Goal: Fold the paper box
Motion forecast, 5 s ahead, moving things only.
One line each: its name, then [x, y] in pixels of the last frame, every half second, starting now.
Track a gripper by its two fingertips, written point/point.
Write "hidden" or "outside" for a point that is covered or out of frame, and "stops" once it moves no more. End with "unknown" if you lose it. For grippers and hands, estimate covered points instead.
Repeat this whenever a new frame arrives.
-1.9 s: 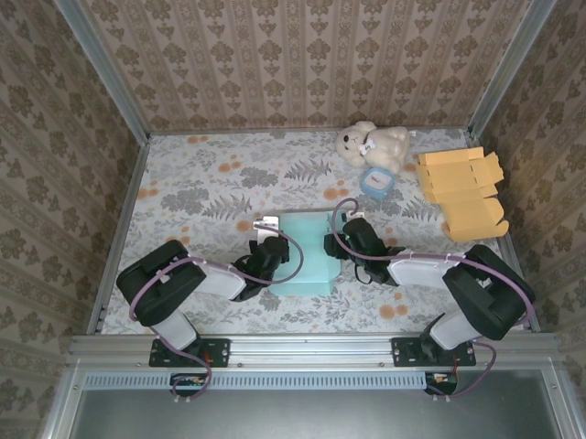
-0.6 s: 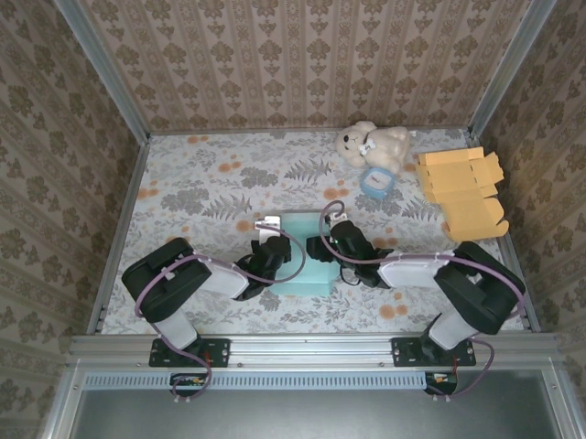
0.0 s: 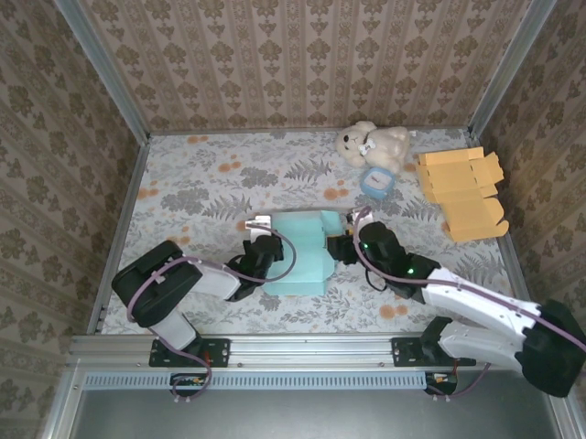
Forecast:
teal paper box: [299, 253] [294, 253] [290, 253] [285, 254] [283, 256] [282, 257] [282, 256] [286, 256] [289, 255] [293, 253] [298, 251]
robot's left gripper: [269, 230]/[270, 230] [259, 229]/[260, 229] [262, 228]/[263, 228] [257, 228]/[258, 228] [257, 230]/[258, 230] [257, 231]/[258, 231] [257, 231]/[258, 231] [255, 232]/[256, 232] [256, 236]/[257, 236] [261, 234]/[262, 234] [264, 235]/[265, 235]
robot's right gripper: [330, 237]/[346, 233] [341, 243]/[358, 236] [332, 240]/[348, 233] [334, 235]/[351, 227] [331, 239]/[347, 230] [321, 244]/[335, 235] [313, 243]/[327, 235] [299, 244]/[310, 236] [300, 239]/[312, 233] [317, 223]/[323, 222] [321, 221]/[329, 219]

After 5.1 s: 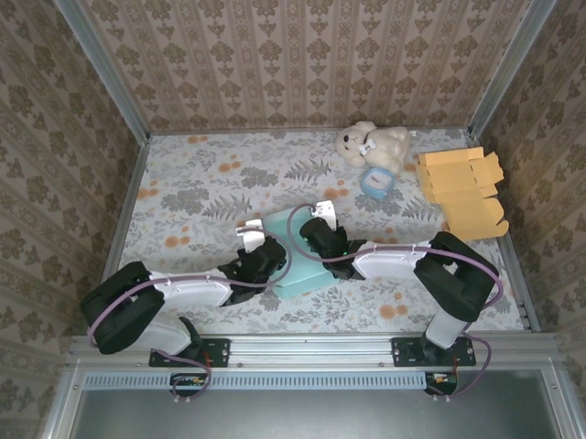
teal paper box: [299, 252] [295, 255] [295, 255] [295, 254] [300, 258] [309, 259] [313, 260] [314, 258] [317, 256] [319, 249] [328, 231]
robot's left gripper: [262, 236]/[263, 236] [257, 238]/[258, 237] [257, 239]/[258, 238] [260, 237]/[261, 236] [269, 231]/[270, 231] [288, 230]/[289, 230] [293, 229]/[294, 230] [285, 227]/[296, 231] [273, 232]/[287, 236] [242, 255]/[257, 255] [239, 260]/[255, 260]
robot's right gripper: [318, 224]/[328, 222] [310, 224]/[325, 221] [308, 221]/[320, 217] [313, 225]/[329, 220] [324, 225]/[344, 220] [326, 225]/[345, 222] [331, 227]/[350, 224] [332, 227]/[351, 224] [335, 226]/[354, 223] [344, 213]/[363, 214] [352, 219]/[370, 222]

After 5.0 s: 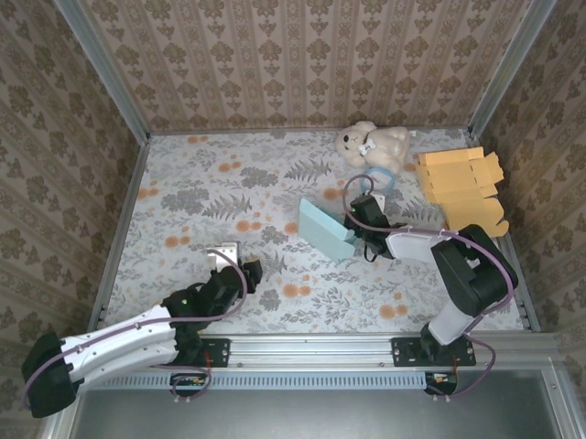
teal paper box: [328, 231] [323, 233] [303, 235] [299, 233] [283, 226] stops
robot's left gripper: [239, 260]/[255, 260] [258, 255]/[272, 255] [223, 249]/[236, 245] [222, 253]/[235, 249] [209, 254]/[221, 248] [225, 243]/[238, 241] [227, 238]/[239, 235] stops
robot's right gripper: [352, 219]/[369, 222] [347, 232]/[361, 237] [311, 252]/[324, 254] [304, 257]/[319, 259] [278, 262]/[292, 262] [312, 238]/[330, 235] [341, 189]/[358, 188] [319, 201]/[327, 195] [307, 209]/[312, 201] [304, 205]/[309, 197] [303, 195]/[309, 187]

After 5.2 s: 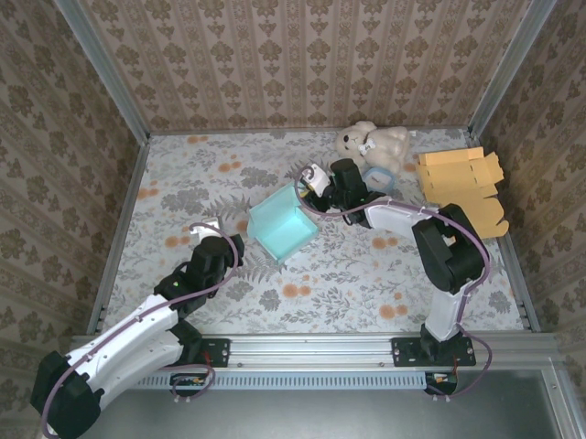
teal paper box: [283, 223] [281, 224] [275, 224] [272, 223] [277, 222] [279, 223] [281, 225] [288, 231] [292, 242] [292, 250] [293, 252]
robot's left gripper: [224, 238]/[235, 236] [224, 238]/[235, 236] [224, 238]/[233, 236] [205, 239]/[212, 234] [206, 223]/[213, 218] [222, 216]/[228, 212] [240, 217]/[247, 214] [246, 224]/[252, 222] [251, 233]/[258, 231] [250, 247]/[256, 245] [249, 250]/[255, 249]
robot's right gripper: [301, 195]/[307, 187] [301, 199]/[303, 196] [296, 204]/[297, 203] [305, 209]/[305, 209] [311, 209]/[311, 209] [310, 207]/[310, 207] [309, 208]/[309, 208] [310, 216]/[310, 216] [312, 225]/[312, 225] [313, 238]/[313, 238] [313, 249]/[316, 247]

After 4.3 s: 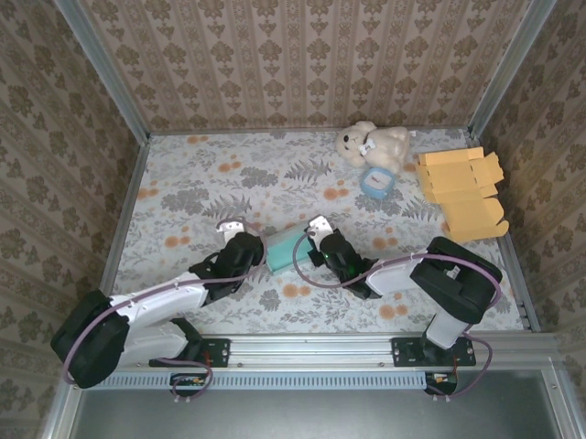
robot's left gripper: [250, 241]/[256, 240] [249, 250]/[256, 249] [249, 250]/[256, 249] [249, 250]/[255, 248] [248, 251]/[255, 250] [248, 253]/[255, 251] [247, 253]/[254, 251] [228, 256]/[234, 255] [230, 260]/[237, 258] [239, 262]/[256, 258] [249, 259]/[269, 252]
robot's right gripper: [312, 234]/[313, 234] [313, 246]/[315, 245] [315, 256]/[323, 251] [326, 258]/[338, 250] [334, 239]/[354, 227] [294, 223]/[313, 210] [291, 234]/[310, 221] [298, 246]/[316, 234] [300, 257]/[317, 247] [301, 257]/[319, 249] [301, 258]/[319, 251]

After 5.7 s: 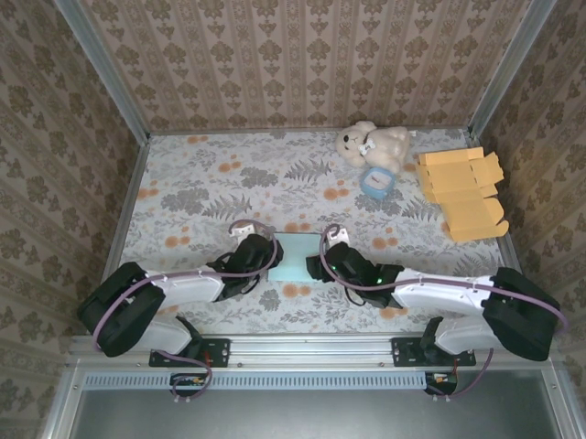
robot's left gripper: [262, 251]/[276, 246] [262, 248]/[277, 244] [251, 253]/[278, 244] [256, 269]/[279, 247] [262, 271]/[285, 249] [265, 272]/[287, 251] [270, 269]/[289, 251] stops
robot's right gripper: [311, 258]/[330, 252] [316, 254]/[336, 249] [317, 254]/[331, 253] [318, 254]/[332, 254] [317, 254]/[331, 253] [317, 254]/[331, 253] [318, 254]/[332, 254] [319, 253]/[333, 253] [321, 256]/[337, 255] [324, 264]/[339, 262] [320, 271]/[335, 269]

